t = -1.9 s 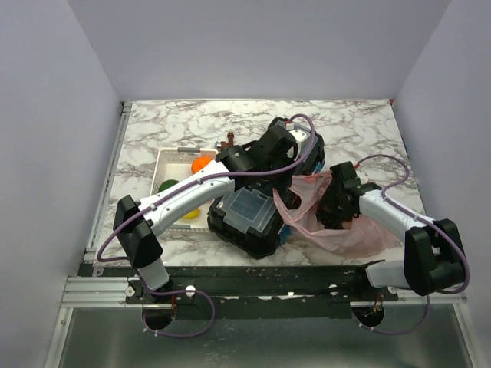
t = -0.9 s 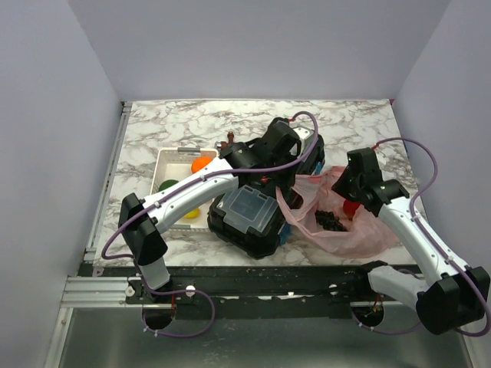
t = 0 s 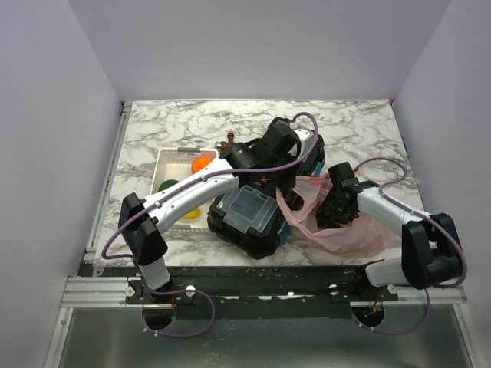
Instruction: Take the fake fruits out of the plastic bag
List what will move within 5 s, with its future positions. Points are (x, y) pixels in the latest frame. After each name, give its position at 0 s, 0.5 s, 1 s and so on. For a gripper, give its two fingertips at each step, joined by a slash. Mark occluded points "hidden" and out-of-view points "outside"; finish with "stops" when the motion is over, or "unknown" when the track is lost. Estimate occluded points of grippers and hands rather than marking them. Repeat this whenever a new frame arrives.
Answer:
pink plastic bag: (338, 217) (339, 215) (338, 215) (338, 215) (338, 217) (338, 213) (339, 206) (341, 201) (343, 198) stops
dark grape bunch: (328, 222) (328, 224) (329, 225) (330, 226) (330, 226) (331, 223) (333, 217) (336, 212) (338, 206) (338, 200) (338, 199)
red pomegranate: hidden hidden hidden (347, 201) (349, 201) hidden hidden (354, 190) (353, 188) (352, 185) (354, 184)
robot's left gripper: (295, 185)/(295, 185) (299, 184)/(299, 184) (300, 187)/(300, 187) (299, 186)/(299, 186) (300, 190)/(300, 190) (299, 187)/(299, 187) (297, 180)/(298, 180) (298, 180)/(298, 180) (298, 180)/(298, 180) (299, 188)/(299, 188) (302, 193)/(302, 193)
robot's right gripper: (324, 213)/(335, 220) (331, 201)/(331, 201) (336, 198)/(338, 200) (327, 205)/(341, 227) (324, 213)/(334, 238) (326, 221)/(329, 228) (335, 202)/(338, 208) (339, 199)/(344, 205) (340, 192)/(344, 196) (340, 190)/(345, 195) (337, 187)/(347, 197)

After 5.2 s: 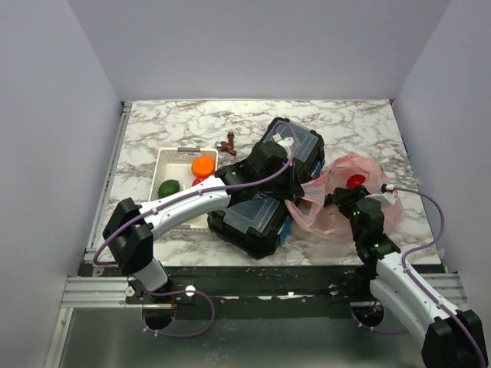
dark grape bunch: (338, 199) (342, 200) (343, 198) (343, 196) (343, 194) (346, 191) (360, 171) (352, 151) (297, 140) (226, 142) (183, 159)
robot's left gripper: (302, 193)/(302, 193) (306, 195)/(307, 195) (309, 195)/(309, 195) (309, 195)/(309, 195) (309, 195)/(309, 195) (309, 195)/(309, 195) (304, 192)/(320, 199) (278, 175)/(302, 185) (210, 128)/(241, 146) (187, 135)/(222, 152) (155, 135)/(194, 146)
robot's right gripper: (339, 188)/(346, 195) (341, 190)/(351, 200) (336, 190)/(349, 207) (339, 191)/(348, 203) (348, 194)/(348, 194) (356, 192)/(356, 192) (374, 168)/(374, 168) (373, 149)/(373, 149) (310, 132)/(310, 132) (222, 130)/(222, 130) (183, 158)/(186, 158)

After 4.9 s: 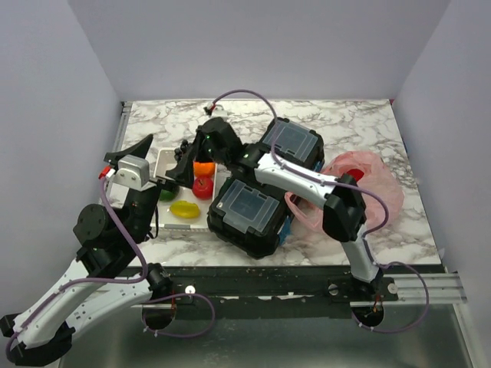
pink plastic bag: (350, 195) (350, 195) (350, 195) (350, 195) (350, 195) (350, 197) (349, 198) (349, 199) (351, 205) (353, 208) (355, 210)
dark grape bunch: (183, 153) (183, 184) (183, 182) hidden (183, 182) stops
robot's left gripper: (155, 135)/(194, 146) (149, 135)/(188, 143) (165, 134)/(203, 144) (248, 149)/(273, 171) (290, 191)/(306, 212) (300, 203)/(301, 204) (301, 205)/(301, 205) (296, 200)/(296, 200) (307, 221)/(307, 221) (311, 230)/(311, 230) (311, 232)/(311, 232)
robot's right gripper: (188, 152)/(189, 152) (178, 162)/(193, 161) (220, 145)/(239, 145) (330, 182)/(347, 189) (339, 196)/(357, 205) (338, 185)/(354, 195) (334, 195)/(341, 201) (350, 185)/(358, 195) (368, 195)/(375, 206) (348, 183)/(355, 191) (351, 181)/(364, 196)

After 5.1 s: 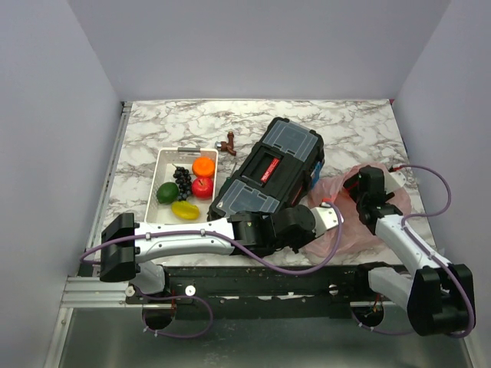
red pomegranate: (354, 189) (355, 187) (357, 185) hidden (354, 183) (352, 186) (347, 186) (342, 191) (343, 209) (342, 213) (340, 209)
robot's left gripper: (311, 232)/(311, 232) (311, 232)/(311, 232) (311, 231)/(311, 232) (311, 232)/(311, 232) (311, 233)/(311, 233) (310, 230)/(310, 230) (307, 224)/(308, 225) (306, 221)/(306, 221) (307, 217)/(307, 217) (307, 221)/(307, 222) (307, 225)/(307, 225)
robot's right gripper: (351, 180)/(365, 196) (348, 179)/(363, 197) (350, 177)/(365, 196) (354, 176)/(364, 188) (350, 172)/(361, 184) (349, 181)/(361, 193) (345, 187)/(356, 199) (329, 185)/(340, 195) (328, 198)/(339, 209) (329, 207)/(340, 219) (338, 194)/(354, 214)

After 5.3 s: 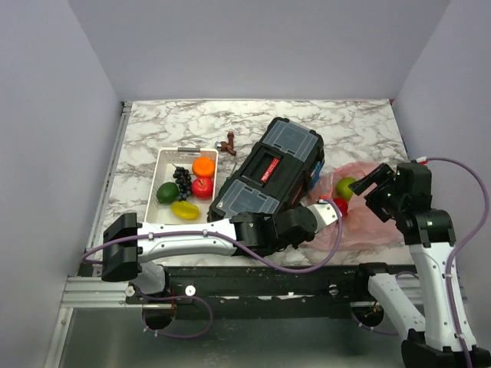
red pomegranate: (338, 207) (338, 207) (339, 208) (340, 209) (341, 209) (342, 199) (348, 180) (311, 151) (228, 159) (171, 182) (167, 205)
robot's left gripper: (307, 225)/(307, 225) (307, 225)/(307, 225) (307, 226)/(308, 226) (308, 227)/(308, 227) (308, 227)/(308, 227) (307, 225)/(308, 227) (305, 199)/(315, 214) (241, 163)/(265, 183) (187, 172)/(215, 193) (134, 175)/(163, 197) (132, 178)/(160, 198)
robot's right gripper: (352, 186)/(367, 202) (340, 198)/(344, 202) (335, 197)/(346, 208) (330, 203)/(346, 217) (328, 208)/(342, 222) (331, 196)/(344, 210) (340, 177)/(356, 188) (313, 138)/(326, 147) (202, 142)/(216, 143) (153, 187)/(169, 183) (158, 199)/(176, 194)

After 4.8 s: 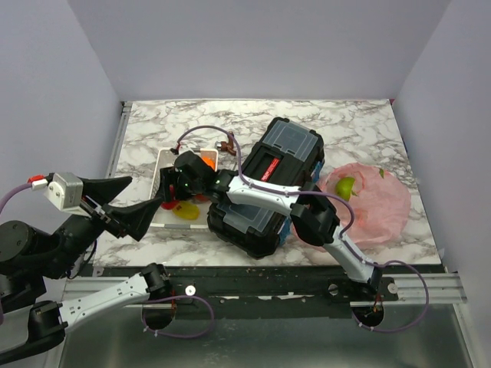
red pomegranate: (170, 199) (164, 211) stops
robot's left gripper: (132, 178)/(161, 198) (137, 178)/(165, 196) (153, 176)/(182, 194) (233, 179)/(257, 198) (285, 202)/(301, 218) (296, 209)/(310, 224) (301, 210)/(315, 225) (305, 227)/(306, 229) (303, 231)/(303, 232) (303, 231)/(304, 231) (310, 225)/(310, 225)
robot's right gripper: (157, 199)/(174, 194) (156, 201)/(178, 192) (213, 155)/(238, 149) (323, 167)/(348, 176) (344, 186)/(365, 198) (335, 189)/(346, 197) (330, 192)/(341, 200) (338, 187)/(356, 201) (336, 182)/(358, 197) (336, 182)/(350, 190) (325, 182)/(339, 190)

